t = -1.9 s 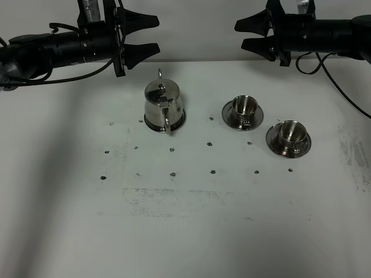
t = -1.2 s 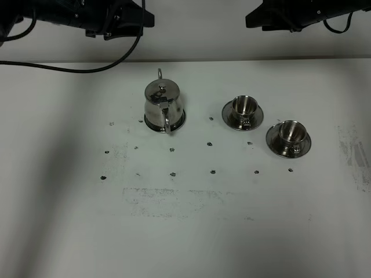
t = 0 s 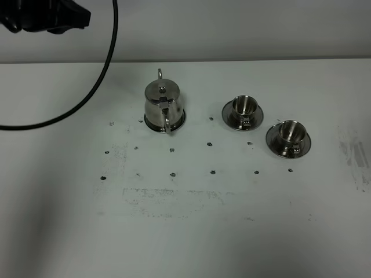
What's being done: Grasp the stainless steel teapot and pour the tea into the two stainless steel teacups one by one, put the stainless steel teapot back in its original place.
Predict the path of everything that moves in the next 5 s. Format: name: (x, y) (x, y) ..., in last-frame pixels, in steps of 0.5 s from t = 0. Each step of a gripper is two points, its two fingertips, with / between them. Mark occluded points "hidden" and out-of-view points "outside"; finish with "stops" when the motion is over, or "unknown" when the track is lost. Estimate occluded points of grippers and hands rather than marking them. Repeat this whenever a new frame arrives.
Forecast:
left gripper: (34, 28)/(58, 32) (60, 60)/(79, 69) (61, 90)/(75, 98) (62, 92)/(76, 101) (62, 94)/(76, 103) (63, 97)/(76, 106) (100, 106)/(113, 115) (139, 116)/(151, 125) (164, 124)/(176, 132) (164, 124)/(175, 133) (149, 124)/(160, 132)

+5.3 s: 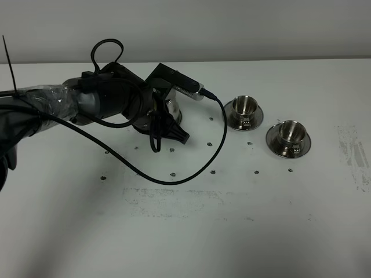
left gripper: (140, 123)/(151, 132) (111, 110)/(125, 121) (81, 97)/(100, 109) (79, 89)/(98, 98) (89, 89)/(108, 97) (111, 96)/(127, 103) (132, 103)/(146, 109) (130, 108)/(143, 115) (132, 108)/(145, 115) (137, 109)/(149, 115) (141, 110)/(152, 115)

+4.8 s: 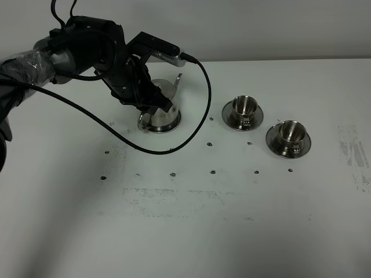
stainless steel teapot: (159, 104) (159, 104) (159, 105) (161, 104) (161, 98) (163, 85) (190, 75) (232, 85) (244, 100) (242, 104) (242, 103)
left gripper: (141, 109)/(152, 115) (141, 112)/(153, 117) (143, 116)/(153, 121) (146, 118)/(151, 121) (145, 113)/(149, 116) (145, 100)/(149, 103) (168, 91)/(172, 94) (206, 99)/(209, 102) (216, 109)/(218, 112) (213, 107)/(215, 111) (213, 103)/(215, 107)

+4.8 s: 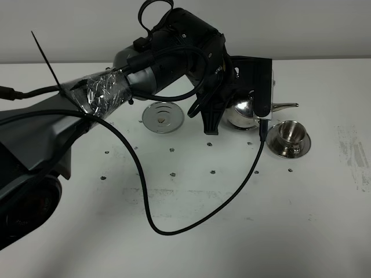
stainless steel teapot: (243, 103) (240, 104) (237, 105) (239, 103) (242, 101) (242, 102) (245, 101) (246, 96) (250, 102) (254, 102) (254, 101)
left gripper: (214, 103)/(216, 107) (212, 102)/(213, 106) (209, 101)/(210, 105) (211, 98)/(212, 102) (215, 94)/(215, 98) (216, 94)/(216, 98) (220, 91)/(219, 95) (221, 86)/(220, 90) (226, 90)/(225, 94) (230, 89)/(229, 93) (231, 88)/(229, 92)

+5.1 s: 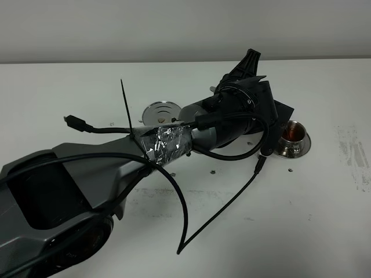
stainless steel teapot: (254, 101) (259, 99) (261, 97) (261, 97) (263, 97) (251, 95) (250, 96) (255, 123) (267, 161) (270, 179) (247, 139)
left gripper: (231, 87)/(230, 92) (236, 84)/(234, 88) (238, 82)/(236, 85) (239, 81)/(237, 85) (238, 84)/(237, 87) (225, 89)/(225, 93) (221, 97)/(222, 101) (225, 129)/(226, 133) (238, 166)/(239, 170) (243, 184)/(244, 188) (219, 145)/(221, 149)

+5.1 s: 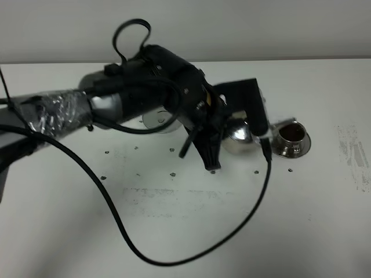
stainless steel teapot: (241, 129) (220, 104) (198, 80) (190, 74) (188, 73) (193, 72) (196, 75) (203, 73) (206, 71) (208, 69) (208, 67)
left gripper: (213, 135)/(214, 139) (193, 109)/(194, 113) (173, 83)/(174, 87) (165, 74)/(166, 78) (163, 69)/(163, 74) (170, 66)/(169, 70) (173, 66)/(172, 70) (181, 62)/(179, 66) (186, 58)/(184, 62) (189, 55)/(187, 58) (190, 53)/(188, 56)

